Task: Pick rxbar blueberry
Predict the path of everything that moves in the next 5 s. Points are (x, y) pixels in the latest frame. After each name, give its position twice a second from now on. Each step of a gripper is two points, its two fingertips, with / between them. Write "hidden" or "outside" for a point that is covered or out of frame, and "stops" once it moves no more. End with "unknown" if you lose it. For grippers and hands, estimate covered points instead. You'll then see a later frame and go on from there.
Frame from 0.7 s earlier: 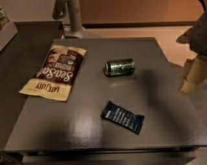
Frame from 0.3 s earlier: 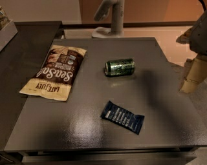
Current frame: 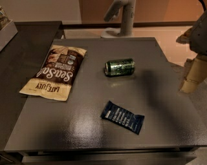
dark blue RXBAR blueberry bar: (123, 117) (123, 117) (123, 117) (123, 117) (123, 117) (123, 117) (123, 117) (123, 117) (123, 117) (122, 116) (122, 113)
robot gripper with tan fingers: (183, 92)/(177, 41) (165, 108)/(161, 52) (150, 122)/(146, 64) (136, 132)/(134, 76) (130, 134)/(131, 82) (127, 135)/(129, 87) (127, 136)/(129, 90) (126, 136)/(128, 94) (125, 132)/(127, 103) (124, 127)/(127, 108) (124, 123)/(127, 107)

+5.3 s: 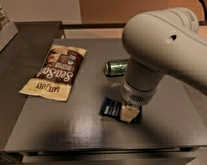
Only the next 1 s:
dark blue RXBAR blueberry bar: (121, 111) (121, 101) (122, 89)
robot gripper with tan fingers: (124, 120)/(126, 106) (125, 110)/(127, 96) (126, 98)/(129, 84)

